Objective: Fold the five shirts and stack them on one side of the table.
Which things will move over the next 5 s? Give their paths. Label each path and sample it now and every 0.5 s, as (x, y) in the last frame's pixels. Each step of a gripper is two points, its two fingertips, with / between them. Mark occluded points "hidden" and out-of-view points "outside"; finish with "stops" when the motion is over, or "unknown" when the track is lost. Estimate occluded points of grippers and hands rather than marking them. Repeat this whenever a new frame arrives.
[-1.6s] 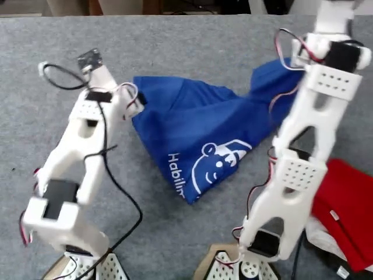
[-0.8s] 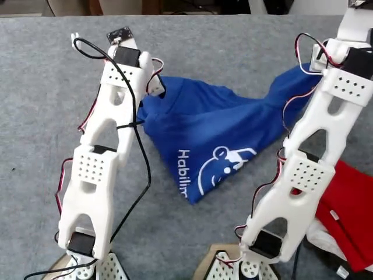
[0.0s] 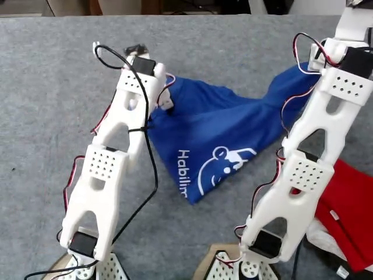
blue printed T-shirt: (217, 124) (217, 124) (217, 124) (217, 124) (217, 123) (217, 123) (217, 124) (217, 123) (217, 123) (215, 114) (208, 77)
left gripper: (149, 119)/(168, 112) (146, 118)/(163, 112) (143, 117)/(159, 112) (144, 117)/(158, 112) (145, 116)/(152, 114) (147, 116)/(153, 114) (149, 116)/(154, 114) (150, 115)/(154, 113) (148, 110)/(152, 109) (140, 97)/(144, 95) (103, 46)/(108, 43)
right gripper: (320, 71)/(325, 72) (320, 71)/(325, 72) (319, 70)/(324, 72) (317, 70)/(322, 72) (317, 70)/(322, 72) (317, 70)/(322, 72) (317, 70)/(322, 72) (317, 70)/(322, 72) (317, 70)/(322, 72) (321, 61)/(326, 63) (342, 19)/(349, 20)

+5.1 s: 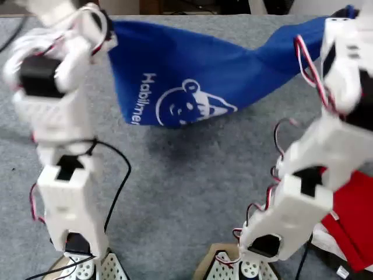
blue printed T-shirt: (207, 70) (213, 97) (219, 124) (224, 150) (224, 141) (204, 133) (185, 120) (176, 106) (174, 100) (178, 119) (182, 134)
left gripper: (96, 36)/(101, 33) (64, 61)/(68, 57) (32, 87)/(35, 82) (0, 112)/(2, 107) (1, 114)/(5, 109) (6, 90)/(12, 86) (27, 66)/(34, 63) (54, 55)/(59, 53) (57, 51)/(62, 48) (59, 75)/(64, 73) (64, 101)/(69, 100)
right gripper: (346, 10)/(353, 12) outside outside outside outside outside (307, 5)/(314, 4) (258, 9)/(264, 7) (256, 12)/(262, 9) (261, 28)/(267, 26) (267, 62)/(272, 59)

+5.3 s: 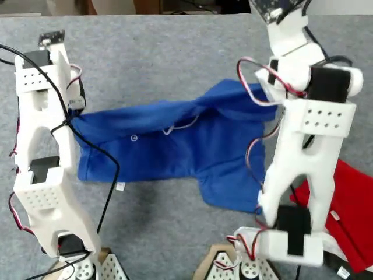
blue printed T-shirt: (184, 142) (184, 145) (184, 148) (184, 148) (184, 149) (185, 150) (185, 151) (186, 150) (186, 143) (186, 134) (186, 135)
left gripper: (70, 120)/(75, 118) (72, 139)/(77, 138) (75, 153)/(80, 152) (77, 157)/(82, 155) (79, 160)/(86, 158) (76, 155)/(94, 151) (73, 137)/(90, 130) (91, 132)/(99, 128) (89, 118)/(93, 116) (86, 106)/(92, 103) (80, 109)/(91, 103)
right gripper: (271, 98)/(276, 95) (266, 138)/(270, 135) (261, 169)/(265, 166) (257, 188)/(262, 185) (255, 205)/(259, 202) (254, 211)/(260, 206) (252, 184)/(265, 175) (243, 131)/(255, 123) (239, 117)/(247, 112) (240, 105)/(249, 100) (241, 106)/(251, 100)

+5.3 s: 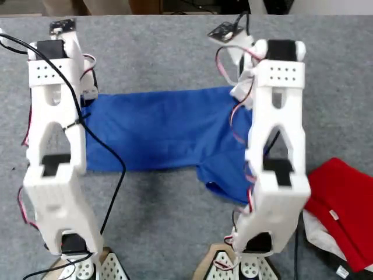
blue printed T-shirt: (185, 135) (184, 135) (180, 131) (177, 124) stops
left gripper: (76, 111)/(91, 104) (76, 129)/(85, 125) (80, 118)/(85, 117) (79, 113)/(83, 111) (72, 109)/(78, 106) (78, 103)/(83, 101) (70, 90)/(82, 82) (52, 83)/(68, 70) (48, 89)/(63, 76) (72, 120)/(82, 113) (80, 128)/(89, 123)
right gripper: (242, 106)/(252, 99) (227, 134)/(235, 127) (220, 122)/(229, 116) (219, 108)/(228, 103) (228, 100)/(238, 94) (243, 100)/(251, 95) (245, 94)/(255, 88) (232, 96)/(241, 88) (227, 113)/(236, 105) (225, 162)/(233, 152) (218, 175)/(226, 165)

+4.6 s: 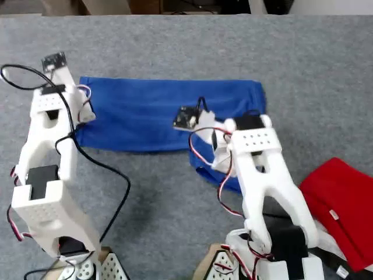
blue printed T-shirt: (177, 122) (177, 122) (176, 121) (173, 115) (172, 112) (170, 110) stops
left gripper: (78, 127)/(86, 121) (81, 128)/(89, 123) (81, 128)/(89, 123) (81, 128)/(89, 123) (81, 128)/(89, 123) (81, 128)/(89, 123) (81, 128)/(89, 123) (81, 128)/(89, 123) (79, 125)/(92, 118) (78, 120)/(98, 110) (79, 119)/(102, 110)
right gripper: (224, 173)/(233, 162) (216, 176)/(224, 165) (217, 164)/(220, 158) (217, 135)/(220, 130) (217, 121)/(220, 116) (217, 112)/(220, 107) (217, 103)/(220, 99) (203, 100)/(210, 89) (213, 87)/(223, 74) (240, 76)/(254, 67) (248, 85)/(262, 78)

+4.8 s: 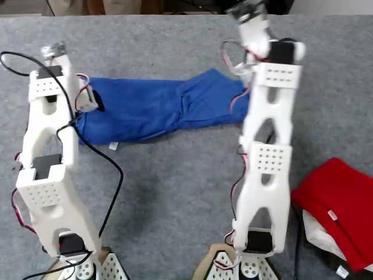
blue printed T-shirt: (169, 107) (169, 107) (169, 107) (167, 106) (160, 103) (159, 103) (177, 101) (195, 98) (205, 98) (209, 101) (211, 104)
left gripper: (80, 120)/(103, 110) (76, 119)/(99, 110) (72, 118)/(95, 109) (69, 116)/(90, 108) (73, 106)/(82, 103) (79, 101)/(84, 99) (135, 101)/(141, 100) (192, 101)/(197, 101) (221, 103)/(227, 105) (202, 96)/(210, 95) (169, 89)/(178, 84)
right gripper: (248, 85)/(262, 78) (248, 86)/(262, 78) (248, 86)/(261, 78) (250, 84)/(263, 76) (261, 80)/(275, 75) (270, 96)/(284, 98) (276, 97)/(289, 100) (281, 98)/(295, 102) (284, 99)/(297, 103) (284, 99)/(297, 103) (267, 101)/(281, 103)

